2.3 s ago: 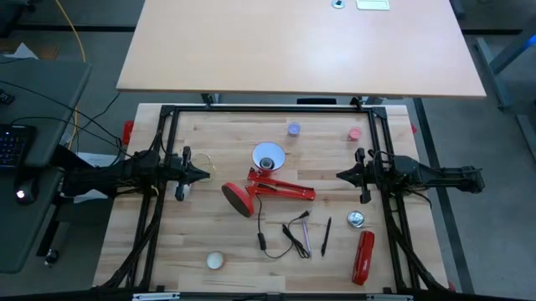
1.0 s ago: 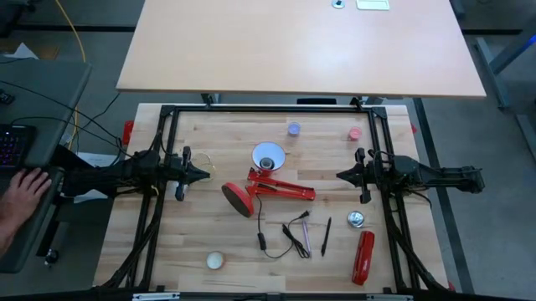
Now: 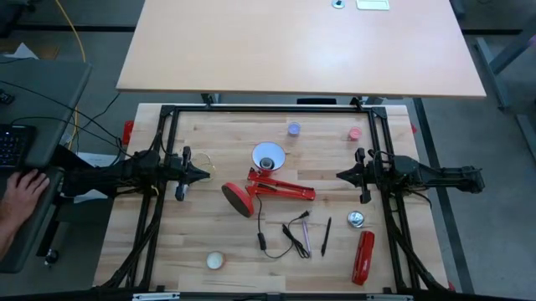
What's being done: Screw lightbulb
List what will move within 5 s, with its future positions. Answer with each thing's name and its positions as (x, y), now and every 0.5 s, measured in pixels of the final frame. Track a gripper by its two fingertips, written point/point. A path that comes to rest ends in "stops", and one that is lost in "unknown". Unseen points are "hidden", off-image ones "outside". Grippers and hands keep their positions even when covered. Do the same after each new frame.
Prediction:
robot's left gripper: (210, 176)/(210, 176) (210, 176)/(210, 176) (210, 176)/(210, 176) (210, 176)/(210, 176) (188, 141)/(188, 141) (249, 133)/(249, 133) (262, 115)/(262, 115) (229, 126)/(229, 128) (179, 164)/(185, 174) (179, 187)/(190, 194) (174, 183)/(186, 190)
robot's right gripper: (336, 175)/(336, 175) (336, 175)/(336, 175) (336, 175)/(336, 175) (336, 175)/(336, 175) (336, 175)/(336, 175) (336, 175)/(336, 175) (369, 144)/(369, 144) (335, 131)/(335, 131) (306, 136)/(306, 136) (309, 148)/(309, 148) (309, 146)/(309, 146)

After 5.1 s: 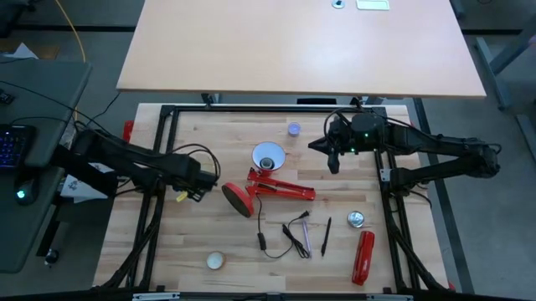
clear yellowish glass: (202, 167) (202, 167) hidden hidden hidden hidden hidden hidden (193, 172) (187, 172) hidden
robot's left gripper: (175, 183)/(186, 190) (176, 185)/(185, 192) (177, 191)/(186, 198) (180, 188)/(184, 192) (185, 190)/(189, 199) (189, 191)/(197, 206) (179, 197)/(190, 211) (185, 196)/(198, 207) (180, 205)/(193, 216) (188, 206)/(202, 216) (181, 187)/(196, 197)

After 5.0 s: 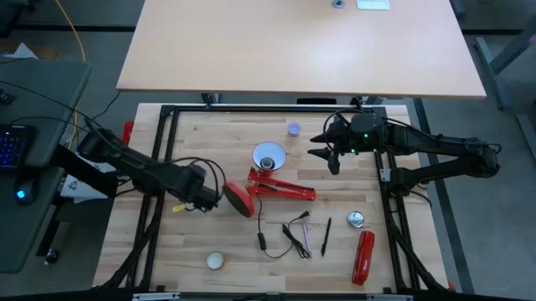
clear yellowish glass: hidden hidden hidden hidden (193, 186) hidden hidden (193, 188) (203, 200) (213, 212) hidden
robot's left gripper: (181, 187)/(196, 197) (168, 191)/(186, 196) (170, 203)/(171, 203) (168, 205)/(168, 205) (195, 177)/(195, 177) (199, 195)/(199, 195) (170, 214)/(180, 221) (156, 228)/(170, 232) (162, 230)/(177, 233) (183, 228)/(197, 230) (226, 233)/(226, 233)

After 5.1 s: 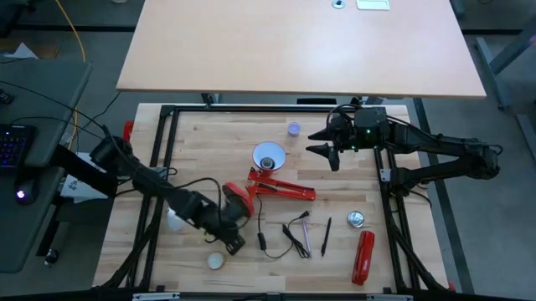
clear yellowish glass: hidden (206, 224) (186, 213) (183, 212) (188, 212) (187, 214) (180, 215) hidden (228, 130) (256, 129) (283, 127)
robot's left gripper: (239, 239)/(239, 239) (220, 223)/(220, 223) (199, 185)/(199, 185) (183, 187)/(187, 195) (179, 193)/(185, 203) (187, 197)/(191, 204) (191, 195)/(191, 196) (211, 135)/(211, 135) (216, 123)/(216, 123) (233, 126)/(233, 126) (216, 167)/(217, 168)
robot's right gripper: (307, 148)/(309, 138) (308, 146)/(310, 137) (307, 137)/(310, 129) (300, 145)/(303, 136) (296, 152)/(298, 143) (296, 153)/(297, 144) (296, 153)/(297, 144) (299, 147)/(301, 137) (302, 133)/(306, 125) (301, 122)/(304, 119) (301, 125)/(303, 120)

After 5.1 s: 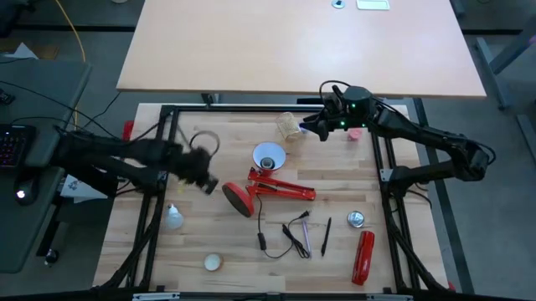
white lightbulb: (174, 217) (173, 217) (167, 219) hidden (171, 217) (172, 217) hidden hidden (212, 170) (235, 156) (258, 142)
robot's left gripper: (210, 181)/(211, 182) (184, 204)/(197, 206) (165, 215)/(181, 215) (159, 213)/(175, 213) (166, 213)/(183, 211) (164, 215)/(180, 213) (174, 218)/(189, 215) (185, 199)/(198, 199) (215, 161)/(223, 171) (256, 132)/(259, 147) (271, 126)/(272, 142)
robot's right gripper: (301, 125)/(303, 120) (300, 124)/(304, 120) (300, 124)/(303, 120) (300, 125)/(303, 120) (300, 126)/(303, 122) (300, 128)/(303, 124) (301, 129)/(303, 125) (301, 124)/(302, 118) (306, 139)/(301, 133) (288, 134)/(286, 130) (285, 134)/(285, 132)

